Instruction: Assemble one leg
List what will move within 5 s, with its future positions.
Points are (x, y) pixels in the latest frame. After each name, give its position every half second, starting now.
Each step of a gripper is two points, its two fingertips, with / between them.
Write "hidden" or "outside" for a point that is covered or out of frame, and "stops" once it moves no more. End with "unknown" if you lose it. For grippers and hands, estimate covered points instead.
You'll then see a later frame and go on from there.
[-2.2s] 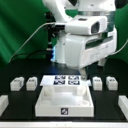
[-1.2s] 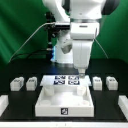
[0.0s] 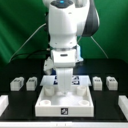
white square tabletop: (65, 100) (67, 101) (67, 101) (80, 105) (97, 109) (97, 110) stops
robot gripper: (64, 96)/(64, 85) (64, 91)/(64, 88) (64, 91)/(64, 88) (76, 94)/(76, 91) (92, 98)/(91, 95) (92, 101)/(90, 94) (92, 104)/(89, 94) (92, 105)/(88, 93) (90, 101)/(88, 90) (97, 87)/(107, 78) (104, 82)/(119, 77)

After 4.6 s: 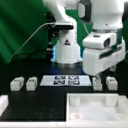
white tagged table leg: (112, 83) (112, 83) (112, 83) (112, 83) (112, 83) (112, 83) (114, 83) (115, 83) (114, 81) (113, 67) (111, 62)
robot gripper: (99, 84)/(112, 76) (106, 81)/(121, 77) (108, 80)/(124, 78) (108, 80)/(124, 79) (107, 82)/(123, 81) (107, 84)/(123, 83) (109, 85)/(120, 84) (110, 85)/(120, 84) (110, 82)/(120, 82) (108, 67)/(119, 66) (105, 60)/(118, 57)

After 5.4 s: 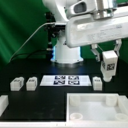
white tagged table leg: (109, 65) (104, 69) (114, 79) (119, 92) (121, 99) (121, 102) (121, 102) (120, 102) stops
robot gripper: (102, 61)/(116, 57) (97, 62)/(112, 61) (105, 72)/(122, 70) (111, 86)/(127, 84) (113, 93)/(127, 90) (113, 96)/(127, 94) (111, 97)/(127, 95) (106, 98)/(127, 96) (106, 98)/(127, 95) (106, 96)/(127, 92) (106, 95)/(127, 89)

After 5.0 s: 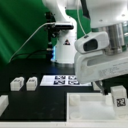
white tagged table leg: (120, 102) (120, 102) (120, 102) (121, 103) (121, 103) (123, 103) (123, 103) (122, 103) (121, 104) (122, 104) (123, 104)
robot gripper: (106, 95)/(127, 89) (106, 98)/(127, 92) (111, 97)/(127, 94) (115, 93)/(127, 99) (118, 92)/(126, 101) (113, 92)/(127, 100) (111, 94)/(127, 98) (115, 98)/(127, 96) (113, 95)/(126, 99) (114, 93)/(124, 102) (113, 91)/(127, 102)

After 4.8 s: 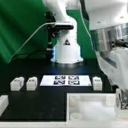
robot gripper: (115, 91)/(127, 103) (110, 94)/(127, 101) (109, 99)/(127, 98) (116, 99)/(127, 98) (115, 97)/(124, 103) (113, 96)/(123, 107) (107, 96)/(127, 104) (108, 99)/(127, 98) (113, 99)/(127, 100) (118, 98)/(126, 104) (119, 95)/(127, 108)

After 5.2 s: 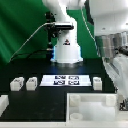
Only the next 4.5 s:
robot gripper: (118, 94)/(127, 110) (111, 98)/(127, 106) (113, 100)/(127, 102) (116, 98)/(127, 102) (117, 96)/(123, 104) (117, 96)/(119, 106) (114, 95)/(124, 107) (109, 95)/(127, 103) (111, 96)/(127, 102) (116, 96)/(126, 103)

